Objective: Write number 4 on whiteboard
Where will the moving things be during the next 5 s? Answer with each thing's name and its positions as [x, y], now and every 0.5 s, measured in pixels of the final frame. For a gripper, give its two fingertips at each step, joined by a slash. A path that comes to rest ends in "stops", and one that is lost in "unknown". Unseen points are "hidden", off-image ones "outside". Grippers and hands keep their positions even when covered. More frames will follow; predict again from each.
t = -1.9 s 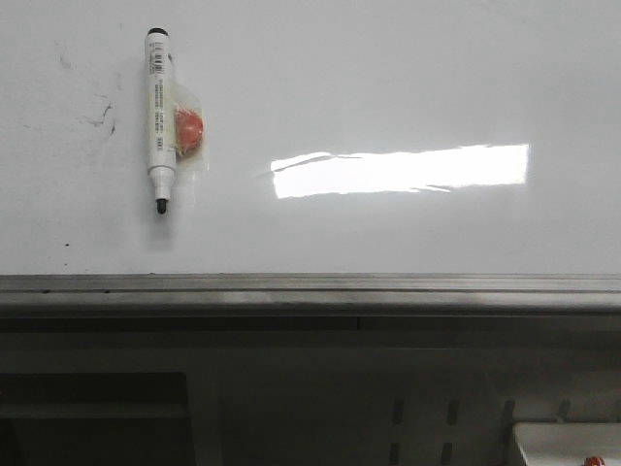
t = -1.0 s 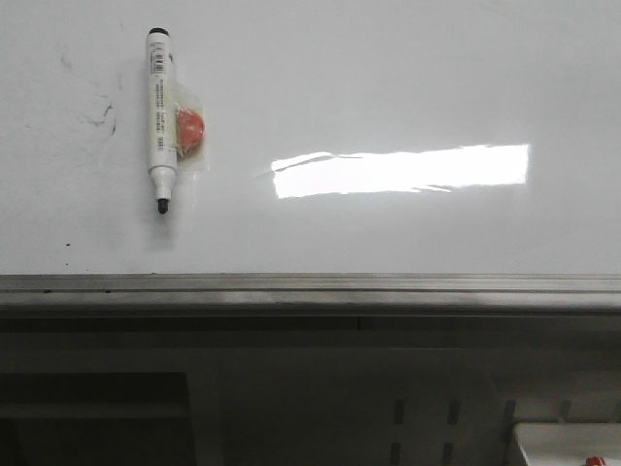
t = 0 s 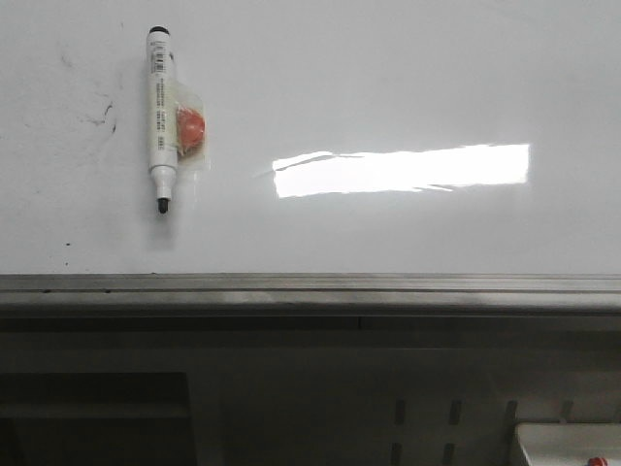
white marker with taped red magnet: [163, 120] [163, 120] [163, 120] [163, 120] [163, 120] [163, 120] [186, 111] [227, 101] [299, 93] [304, 58] [319, 43]
robot's left gripper: outside outside outside outside [107, 104]/[156, 92] [164, 135]/[217, 121] [196, 149]/[206, 146] [221, 143]/[230, 143] [280, 148]/[288, 157] [277, 95]/[285, 106] [265, 99]/[278, 118]

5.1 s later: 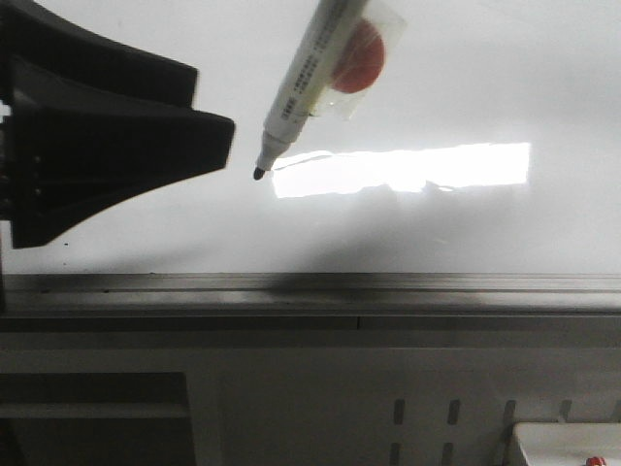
white marker with taped red magnet: [323, 41] [313, 0] [337, 0] [327, 3] [409, 1] [388, 0] [343, 32] [255, 2] [244, 10] [222, 12] [180, 70]
robot's left gripper: [227, 75]/[254, 111] outside outside outside outside outside outside [148, 2]/[192, 32] [236, 43]/[278, 75] [258, 64]/[269, 72] [190, 148]/[201, 143]

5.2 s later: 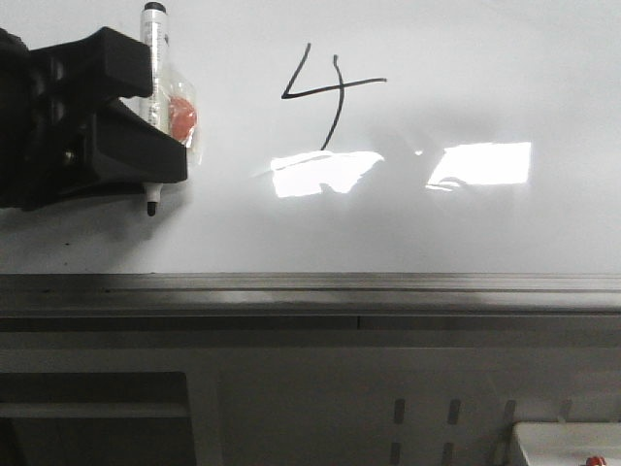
robot's left gripper: [188, 152]/[200, 146] [182, 144]/[215, 127] [134, 101]/[165, 81] outside outside outside outside outside outside outside outside

